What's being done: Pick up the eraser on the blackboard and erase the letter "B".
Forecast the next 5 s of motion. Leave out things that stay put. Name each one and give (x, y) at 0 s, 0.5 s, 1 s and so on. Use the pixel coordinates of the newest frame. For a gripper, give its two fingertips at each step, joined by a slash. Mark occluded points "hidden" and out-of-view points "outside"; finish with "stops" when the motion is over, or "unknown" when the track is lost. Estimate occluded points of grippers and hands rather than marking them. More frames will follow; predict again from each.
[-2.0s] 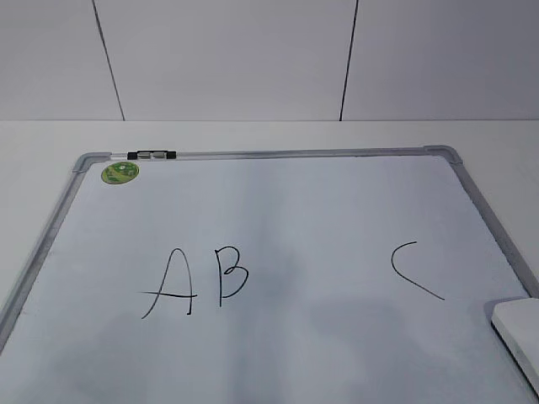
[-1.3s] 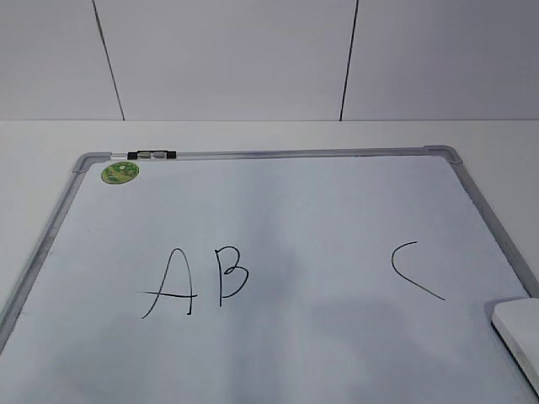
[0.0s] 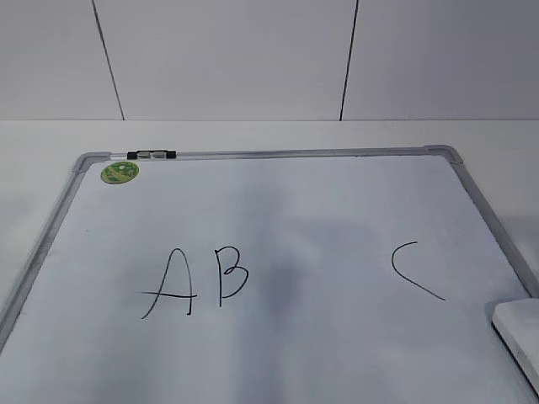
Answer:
left gripper: outside outside (9, 237)/(1, 237) (33, 249)/(9, 249) (37, 258)/(13, 257) (39, 261)/(25, 261) stops

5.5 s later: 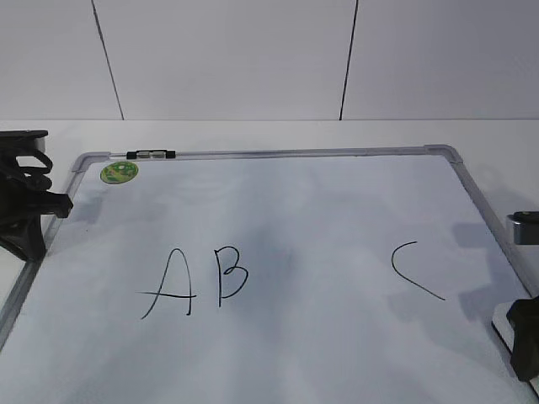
white board eraser: (537, 350) (522, 320) (504, 290) (413, 272) (299, 258) (258, 256) (251, 256) (249, 254) (283, 214) (296, 234) (264, 268)
right gripper: (523, 380)/(537, 373) (499, 336)/(537, 327) (475, 293)/(537, 280) (384, 276)/(446, 258) (272, 267)/(325, 244) (232, 268)/(282, 241) (226, 268)/(276, 241) (224, 265)/(274, 240) (256, 221)/(308, 200) (267, 244)/(319, 211) (242, 285)/(289, 248)

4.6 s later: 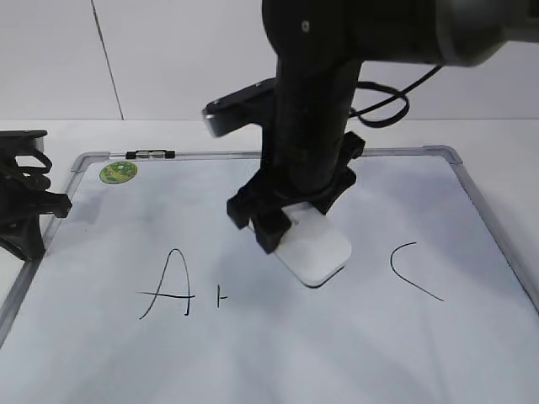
white board eraser: (298, 240) (257, 274) (265, 293) (263, 310) (272, 305) (290, 278) (297, 262) (255, 281) (243, 289) (273, 264) (306, 235)
right gripper: (269, 252)/(320, 215) (237, 293)/(283, 256) (242, 311)/(287, 271) (240, 334)/(286, 287) (249, 327)/(296, 283) (265, 293)/(314, 261) (270, 273)/(320, 247) (228, 293)/(279, 262) (215, 302)/(268, 270) (244, 274)/(298, 247) (277, 242)/(331, 222)

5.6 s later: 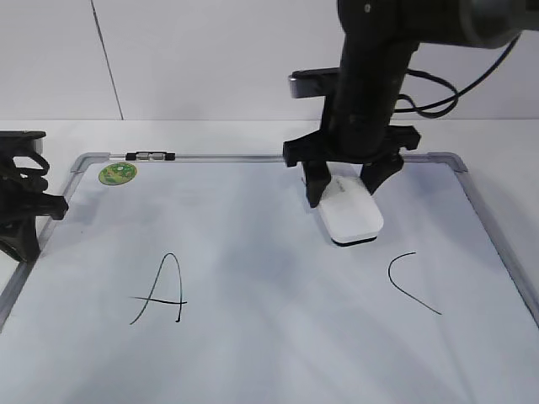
white board eraser: (343, 204) (425, 220) (484, 215) (484, 225) (478, 234) (477, 238) stops
left gripper: (34, 262)/(24, 262) (34, 262)/(24, 262) (34, 262)/(24, 262) (34, 262)/(24, 262) (34, 262)/(24, 262) (34, 262)/(24, 262) (34, 262)/(24, 262) (34, 261)/(18, 261) (34, 261)/(6, 259) outside outside
right gripper: (313, 207)/(369, 194) (392, 219)/(456, 209) (451, 215)/(519, 210) (453, 225)/(516, 221) (448, 236)/(509, 231) (447, 242)/(507, 237) (448, 233)/(508, 229) (445, 200)/(502, 200) (433, 162)/(483, 167) outside outside

